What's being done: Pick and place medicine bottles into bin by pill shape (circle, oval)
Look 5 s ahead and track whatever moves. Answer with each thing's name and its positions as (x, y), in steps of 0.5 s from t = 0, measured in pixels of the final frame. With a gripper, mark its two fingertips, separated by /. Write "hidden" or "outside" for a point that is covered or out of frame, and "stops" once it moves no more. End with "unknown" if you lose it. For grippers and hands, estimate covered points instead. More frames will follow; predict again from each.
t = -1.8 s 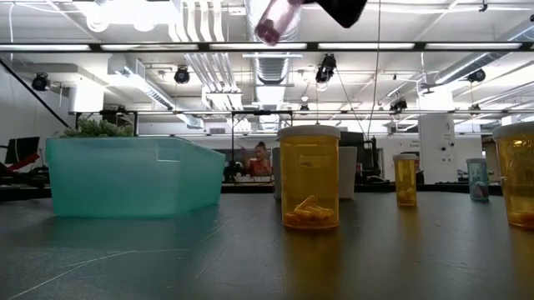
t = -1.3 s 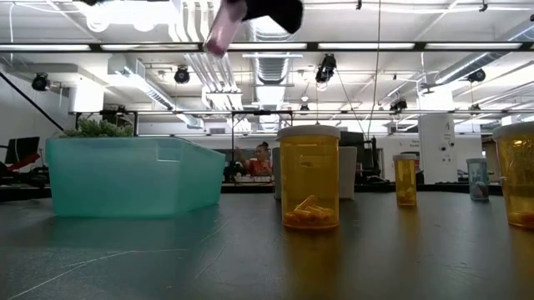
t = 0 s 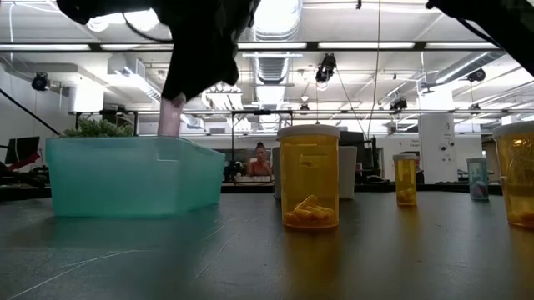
left gripper: (155, 2)/(153, 6) (156, 2)/(153, 5) (157, 2)/(153, 5) outside outside outside outside outside outside (0, 73)/(8, 73) outside
right gripper: (165, 97)/(182, 102) (162, 120)/(180, 123) (160, 143)/(178, 145) (194, 107)/(198, 98) (251, 56)/(247, 47) (290, 24)/(288, 23) (316, 0)/(317, 2) (324, 0)/(325, 0) (321, 2)/(322, 8) (328, 21)/(329, 26) (329, 59)/(330, 62)

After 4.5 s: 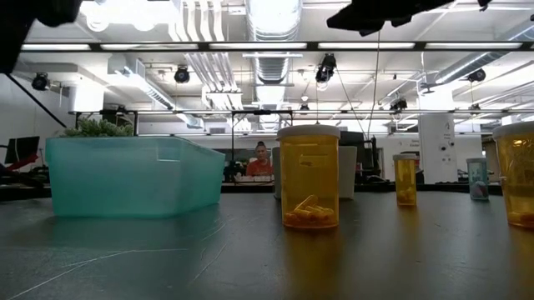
clear pill bottle: hidden hidden hidden hidden hidden hidden (81, 79) (204, 70) (267, 104) hidden hidden
left gripper: (0, 73)/(8, 73) outside outside (0, 179)/(3, 176) (0, 181)/(1, 177) (0, 139)/(18, 138) (67, 82)/(97, 80) (195, 75)/(216, 69) (261, 112)/(280, 108) (291, 147)/(308, 144) (289, 157)/(309, 154)
right gripper: (328, 21)/(329, 26) (329, 59)/(330, 62) (325, 59)/(326, 62) (323, 60)/(325, 63) (323, 61)/(325, 64) (332, 63)/(333, 66) (353, 62)/(355, 65) (373, 52)/(374, 55) (375, 40)/(376, 44) stops

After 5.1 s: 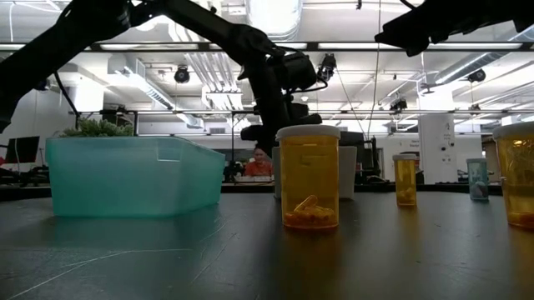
left gripper: (288, 158)/(310, 155) (282, 130)/(300, 127) (282, 95)/(297, 92) outside outside outside outside outside outside outside outside
right gripper: (375, 37)/(376, 40) (380, 29)/(376, 39) (385, 26)/(377, 43) (384, 29)/(376, 50) (370, 14)/(366, 39) (369, 9)/(368, 37) (327, 35)/(332, 47) (308, 95)/(313, 96) (299, 133)/(304, 130) (297, 157)/(302, 153) (297, 144)/(302, 141)

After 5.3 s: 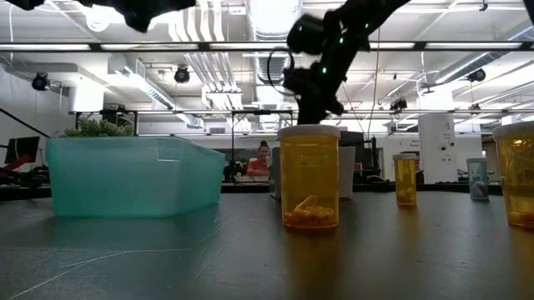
small blue pill bottle: (478, 179) (478, 179) (478, 179) (478, 179) (478, 179) (478, 179) (478, 179) (478, 179) (478, 179) (471, 172) (451, 151)
left gripper: (192, 0)/(194, 3) (223, 0)/(225, 6) (220, 8)/(219, 13) (216, 14)/(216, 22) (218, 16)/(217, 23) (220, 16)/(220, 22) (216, 18)/(216, 24) (210, 24)/(210, 31) stops
right gripper: (296, 137)/(302, 135) (276, 86)/(282, 83) (295, 45)/(300, 44) (346, 48)/(350, 47) (381, 70)/(386, 69) (401, 84)/(409, 85) (433, 108)/(448, 109) (461, 141)/(484, 140) (472, 166)/(494, 164) (467, 167)/(487, 166) (446, 147)/(463, 146)

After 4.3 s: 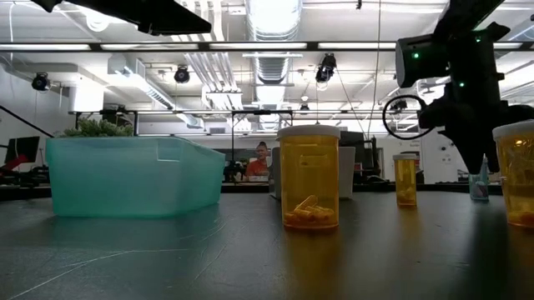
small blue pill bottle: (478, 179) (458, 158) (437, 137) (409, 125) (369, 128) (330, 130) hidden hidden hidden hidden hidden
right gripper: (474, 174)/(495, 172) (453, 154)/(471, 153) (432, 133)/(447, 133) (404, 122)/(416, 122) (366, 124)/(375, 124) (327, 126)/(334, 126) (315, 141)/(323, 141) (309, 159)/(319, 159) (306, 157)/(320, 157) (310, 122)/(323, 126) (322, 82)/(327, 91)

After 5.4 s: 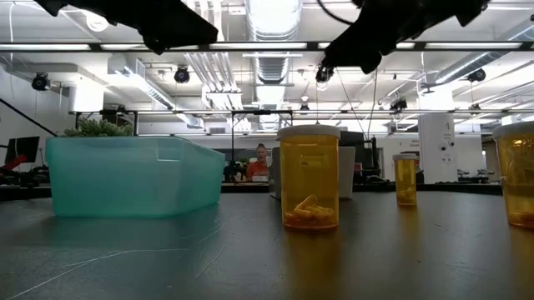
large amber capsule bottle: (310, 177) (310, 177) (310, 177) (310, 177) (310, 177) (311, 176) (293, 61) (206, 64) (126, 94) (137, 82) (146, 72)
left gripper: (217, 31)/(214, 40) outside (323, 43)/(305, 45) (330, 103)/(311, 108) (335, 145)/(313, 153) (331, 152)/(313, 159) (305, 34)/(292, 55) (216, 44)/(202, 57) (136, 81)/(120, 83) (148, 66)/(134, 75) (157, 55)/(145, 68)
right gripper: (325, 52)/(322, 65) (345, 16)/(340, 28) (354, 10)/(348, 23) (358, 7)/(350, 21) (359, 7)/(350, 21) (359, 7)/(350, 21) (359, 7)/(350, 21) (359, 8)/(350, 22) (359, 8)/(349, 21) (357, 4)/(349, 13) (356, 0)/(348, 7)

